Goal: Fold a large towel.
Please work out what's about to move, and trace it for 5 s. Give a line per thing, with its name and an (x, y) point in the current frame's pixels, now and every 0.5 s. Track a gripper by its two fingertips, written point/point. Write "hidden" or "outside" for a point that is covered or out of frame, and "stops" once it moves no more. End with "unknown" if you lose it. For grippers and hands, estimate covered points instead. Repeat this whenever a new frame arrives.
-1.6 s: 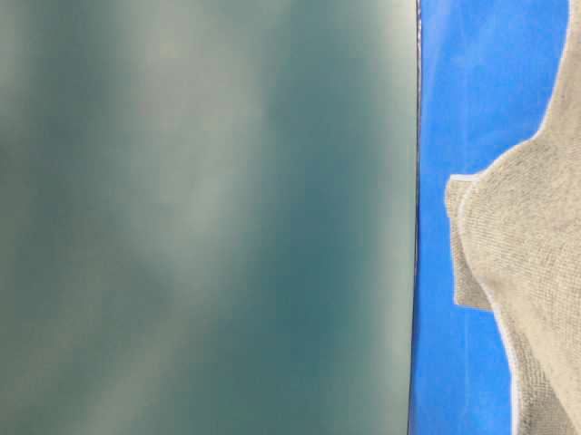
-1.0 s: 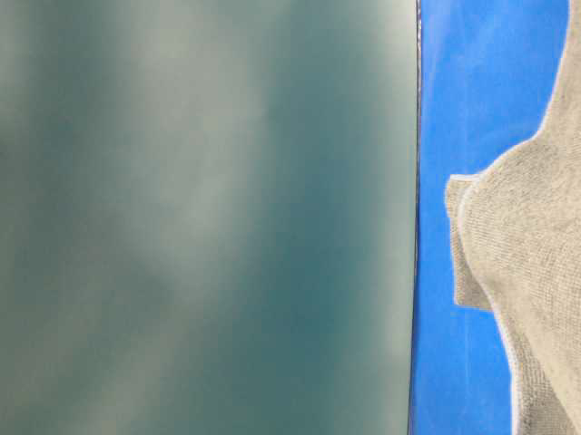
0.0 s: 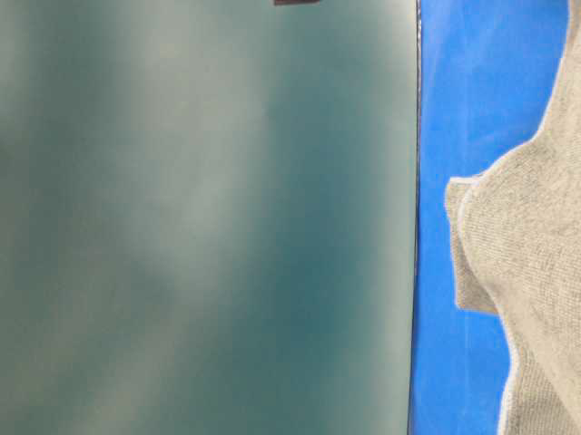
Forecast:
large grey-beige towel: (540, 257) (460, 252) (380, 246) (286, 227) (264, 197) (230, 197) (258, 214) (286, 217) (327, 217) (375, 217) (415, 218)
left gripper: outside outside outside outside (45, 384)/(52, 391) (24, 414)/(30, 421) outside outside outside (238, 403)/(244, 411) (270, 427)/(276, 433)

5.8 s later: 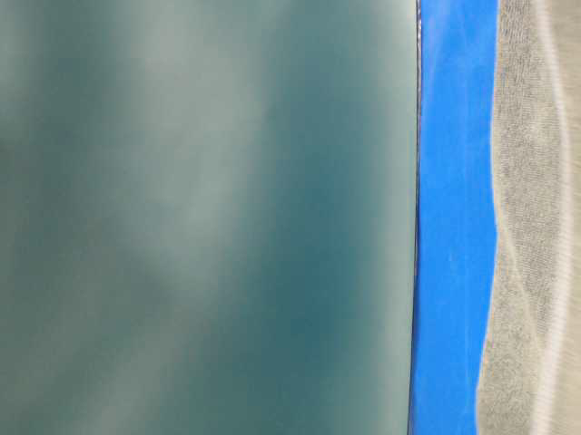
large grey-beige towel: (537, 222) (537, 222) (537, 222) (537, 222) (537, 222) (537, 222) (505, 221) (410, 217) (389, 221) (311, 238) (304, 196)
right gripper: outside outside outside outside outside outside outside outside outside (161, 29)/(168, 25) (167, 103)/(174, 99)

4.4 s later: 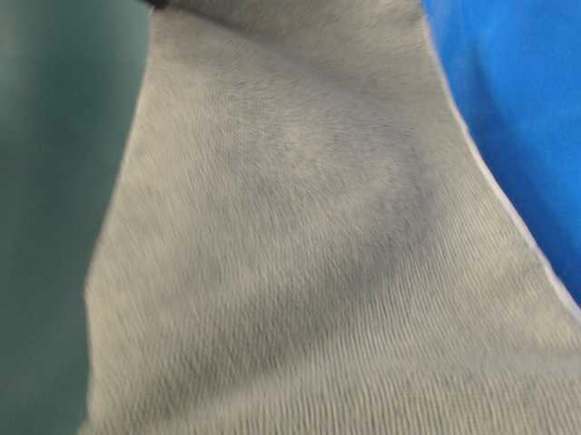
large grey-beige towel: (313, 240) (304, 231) (304, 52) (311, 6) (460, 37) (495, 104) (495, 165) (515, 172) stops
left gripper: outside (36, 192)/(53, 196) outside outside (504, 5)/(531, 7) (540, 91)/(555, 102) (541, 216)/(548, 234) (356, 352)/(377, 362) (221, 306)/(246, 316) (390, 254)/(393, 279) (456, 232)/(462, 237)
right gripper: (160, 7)/(166, 4) (168, 118)/(175, 113) (164, 43)/(171, 39) (222, 33)/(228, 29) (285, 131)/(291, 126) (305, 192)/(311, 186) (303, 216)/(308, 209) (243, 145)/(250, 137) (221, 39)/(233, 29) (410, 63)/(416, 55) (454, 99)/(459, 90)

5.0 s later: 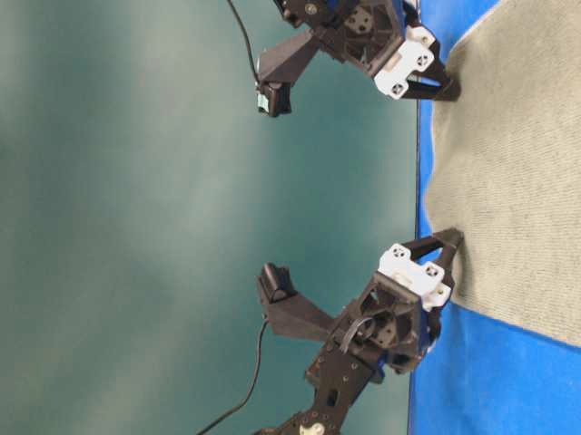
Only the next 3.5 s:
large grey-beige towel: (515, 172) (513, 170) (459, 165) (458, 156) (465, 151) (496, 159) (526, 167) (545, 172)
left gripper: (457, 232)/(462, 237) (448, 242)/(452, 247) (320, 230)/(325, 236) (344, 247)/(354, 254) (363, 261)/(377, 269) outside outside outside
right gripper: (454, 100)/(459, 91) (447, 89)/(451, 82) (331, 81)/(335, 73) outside outside outside outside outside

